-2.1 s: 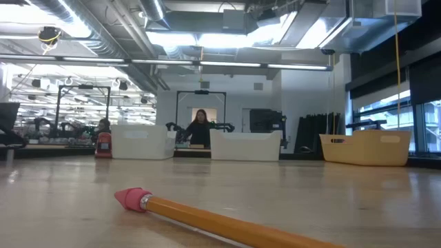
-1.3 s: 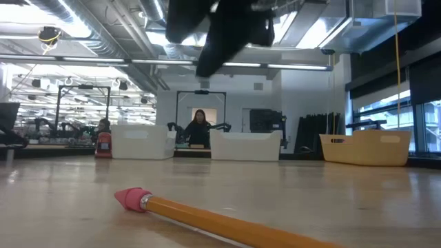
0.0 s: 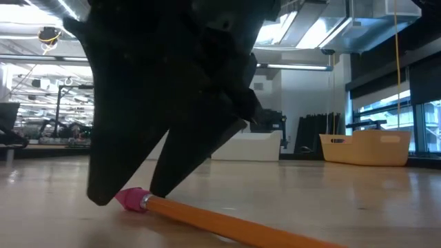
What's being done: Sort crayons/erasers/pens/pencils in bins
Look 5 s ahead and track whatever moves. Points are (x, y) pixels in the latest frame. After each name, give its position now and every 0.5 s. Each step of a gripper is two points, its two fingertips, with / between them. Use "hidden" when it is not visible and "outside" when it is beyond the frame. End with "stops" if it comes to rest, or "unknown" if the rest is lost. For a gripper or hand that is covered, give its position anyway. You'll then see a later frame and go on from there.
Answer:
orange pencil with pink eraser cap: (241, 229) (241, 229) (303, 215) (314, 198) (320, 105) (322, 21) (326, 18) (322, 33) (329, 59) (340, 96) (342, 120)
robot's left gripper: outside outside outside outside outside outside outside outside outside (198, 11)/(203, 7) (199, 17)/(204, 13)
robot's right gripper: (101, 205)/(158, 198) (121, 233)/(163, 218) (145, 229)/(157, 225) (154, 199)/(162, 198) (179, 124)/(184, 127) (211, 34)/(213, 38) (255, 27)/(257, 28) (271, 38)/(272, 38) (301, 64)/(302, 63) (304, 94)/(305, 93) (312, 114)/(314, 113)

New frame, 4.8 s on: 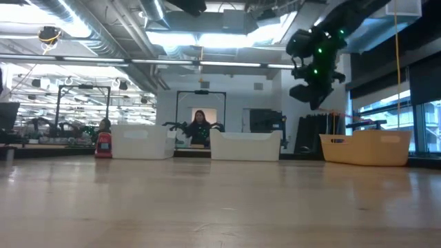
orange pencil with pink eraser cap: (344, 114) (339, 128) (338, 130) hidden hidden hidden hidden hidden hidden hidden hidden
robot's left gripper: (198, 15)/(203, 10) (202, 15)/(207, 11) (213, 5)/outside (213, 4)/outside outside outside outside outside outside outside outside
robot's right gripper: (312, 108)/(314, 107) (315, 122)/(317, 121) (316, 124)/(319, 123) (315, 125)/(320, 122) (307, 102)/(312, 100) (285, 35)/(284, 40) outside outside outside outside outside

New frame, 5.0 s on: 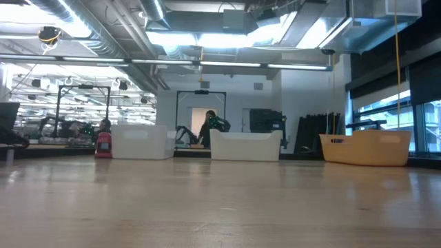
black pen: hidden hidden hidden hidden hidden hidden hidden hidden (22, 93) (129, 99) (198, 110)
robot's left gripper: outside outside outside outside outside outside outside outside outside (149, 95)/(148, 95) (220, 96)/(220, 96)

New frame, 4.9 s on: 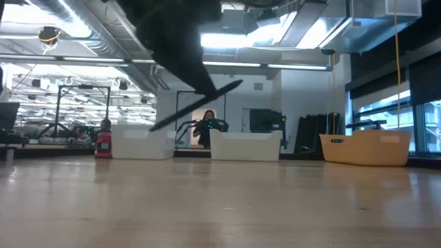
black pen: (196, 105) (203, 132) (188, 150) (182, 165) (212, 168) stops
robot's left gripper: (213, 95)/(213, 95) (223, 122)/(223, 122) (224, 128)/(224, 128) (224, 128)/(225, 128) (215, 103)/(216, 102) (160, 8)/(160, 1) outside outside stops
robot's right gripper: outside outside outside outside outside outside outside (211, 74)/(205, 79) (193, 135)/(191, 136) (199, 163)/(198, 162) (200, 175)/(199, 173)

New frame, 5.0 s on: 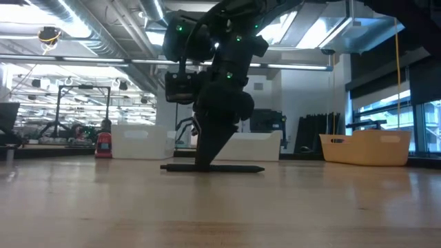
black pen: (212, 168) (211, 168) (210, 159) (208, 115) (207, 71) hidden hidden hidden hidden hidden hidden
robot's right gripper: (200, 175)/(199, 173) (201, 175)/(201, 175) (201, 175)/(201, 174) (206, 143)/(205, 143) (198, 74)/(198, 75) (244, 37)/(244, 39) outside outside outside outside outside

